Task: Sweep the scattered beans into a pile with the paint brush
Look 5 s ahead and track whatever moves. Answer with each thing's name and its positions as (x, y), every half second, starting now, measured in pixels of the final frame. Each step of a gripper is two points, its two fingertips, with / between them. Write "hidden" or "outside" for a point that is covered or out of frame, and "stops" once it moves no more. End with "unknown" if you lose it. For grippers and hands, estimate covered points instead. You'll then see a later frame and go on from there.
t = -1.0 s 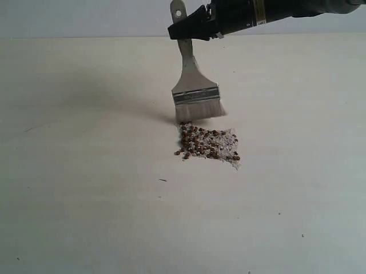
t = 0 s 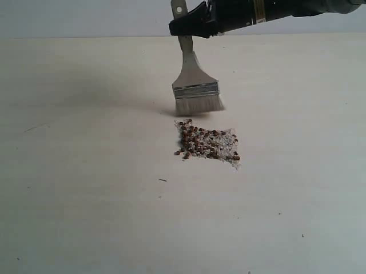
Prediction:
wide paint brush: (193, 75) (196, 79) (199, 82) (202, 77) (205, 71) (205, 75) (207, 79) (211, 65) (239, 97) (267, 130) (278, 166)
black robot gripper: (171, 31)/(170, 26) (173, 33)/(172, 27) (177, 36)/(177, 30) (180, 31)/(180, 24) (183, 24)/(183, 18) (185, 29)/(185, 23) (187, 31)/(186, 25) (190, 13)/(190, 6) (223, 38)/(223, 32) (256, 63)/(256, 57) (267, 104)/(267, 99)

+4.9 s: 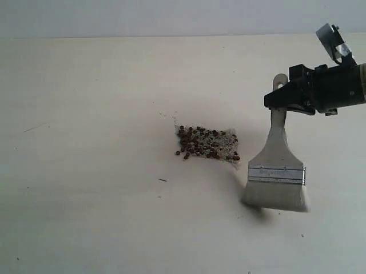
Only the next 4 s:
wide paint brush: (277, 166) (283, 169) (284, 172) stops
black robot gripper: (265, 103)/(266, 98) (275, 110)/(276, 105) (298, 94)/(300, 88) outside outside outside outside outside outside

